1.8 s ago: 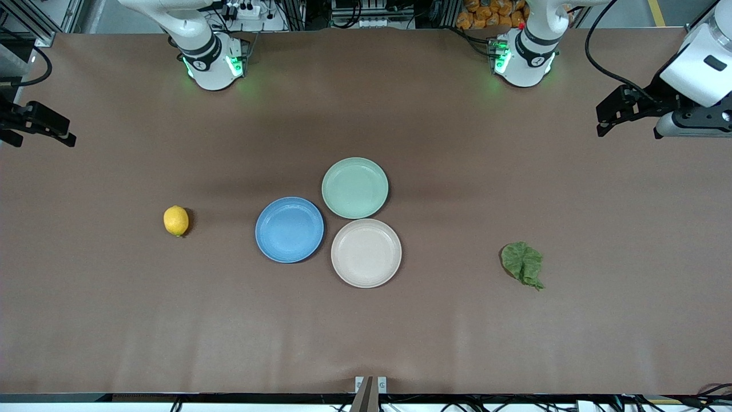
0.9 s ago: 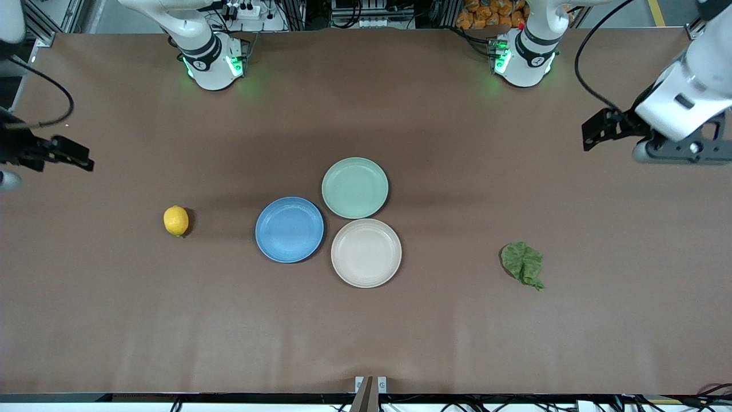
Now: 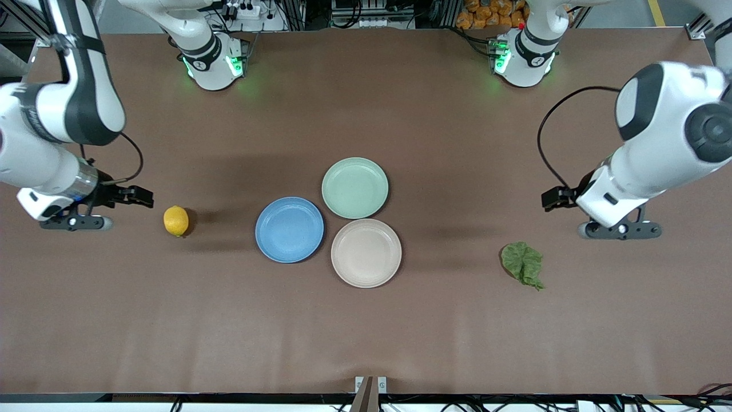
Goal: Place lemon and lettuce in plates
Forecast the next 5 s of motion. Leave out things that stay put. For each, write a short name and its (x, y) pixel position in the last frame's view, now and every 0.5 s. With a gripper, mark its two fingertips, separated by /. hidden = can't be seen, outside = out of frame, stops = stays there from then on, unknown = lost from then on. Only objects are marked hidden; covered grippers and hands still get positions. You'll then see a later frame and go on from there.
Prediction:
yellow lemon: (176, 221) (176, 221) (176, 221) (176, 221) (175, 221) (175, 221) (174, 221) (199, 222) (240, 225) (266, 228) (276, 230)
green lettuce leaf: (523, 264) (523, 264) (523, 264) (523, 264) (523, 264) (522, 264) (522, 263) (523, 266) (523, 272) (515, 271) (502, 261)
robot's left gripper: (547, 209)/(587, 208) (527, 229)/(563, 229) (519, 242)/(553, 243) (520, 260)/(554, 261) (519, 270)/(551, 273) (512, 271)/(544, 274) (512, 272)/(537, 274) (523, 276)/(525, 276) (527, 284)/(529, 284) (528, 280)/(529, 280) (527, 270)/(528, 270)
robot's right gripper: (115, 204)/(151, 204) (136, 209)/(168, 209) (149, 221)/(178, 222) (154, 224)/(183, 225) (160, 224)/(187, 225) (168, 224)/(187, 225) (165, 223)/(184, 224) (190, 225)/(211, 226) (235, 224)/(255, 225) (262, 234)/(282, 237) (275, 237)/(294, 239)

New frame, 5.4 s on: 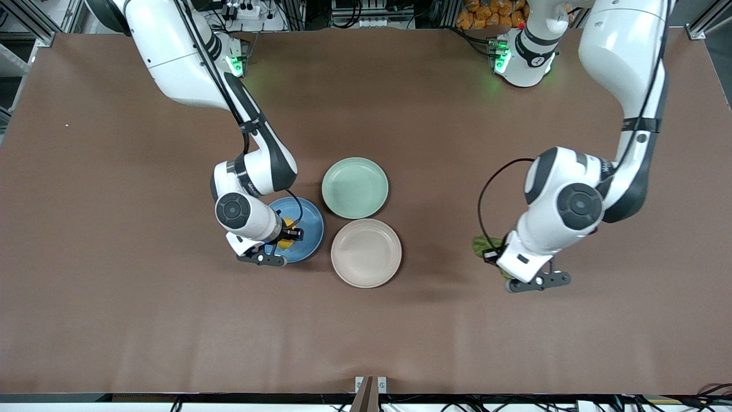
green lettuce leaf: (492, 253) (450, 255) (411, 257) (383, 257) (363, 253) stops
robot's left gripper: (497, 263)/(498, 263) (451, 257)/(453, 257) (418, 267)/(420, 266) (382, 263)/(383, 262) (365, 258)/(368, 257) (353, 256)/(377, 251) (381, 273)/(409, 263) (444, 282)/(474, 270) (496, 270)/(528, 258) (512, 247)/(544, 237) (517, 212)/(549, 204)
robot's right gripper: (277, 235)/(296, 237) (272, 233)/(300, 238) (265, 230)/(295, 235) (228, 227)/(259, 233) (174, 229)/(208, 232) (127, 220)/(162, 221) (102, 191)/(140, 192) (60, 163)/(103, 165) (33, 154)/(80, 156) (18, 151)/(66, 154) (18, 151)/(66, 154)

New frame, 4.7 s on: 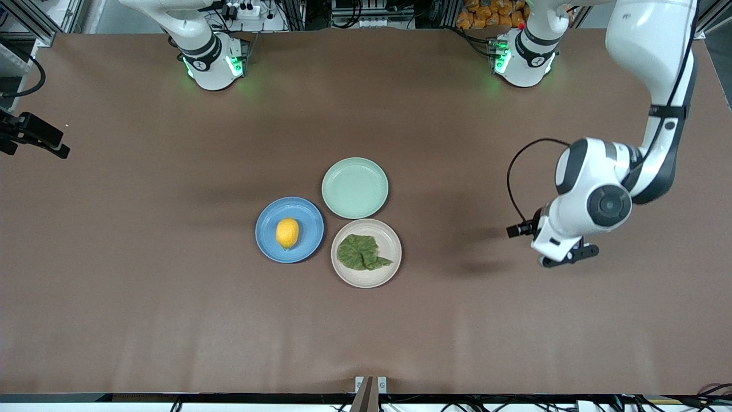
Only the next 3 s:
robot's left gripper: (514, 233)/(545, 224) (523, 204)/(556, 196) (545, 217)/(582, 210) (568, 194)/(612, 191) (587, 161)/(635, 159) (595, 140)/(645, 140) (592, 137)/(642, 137)

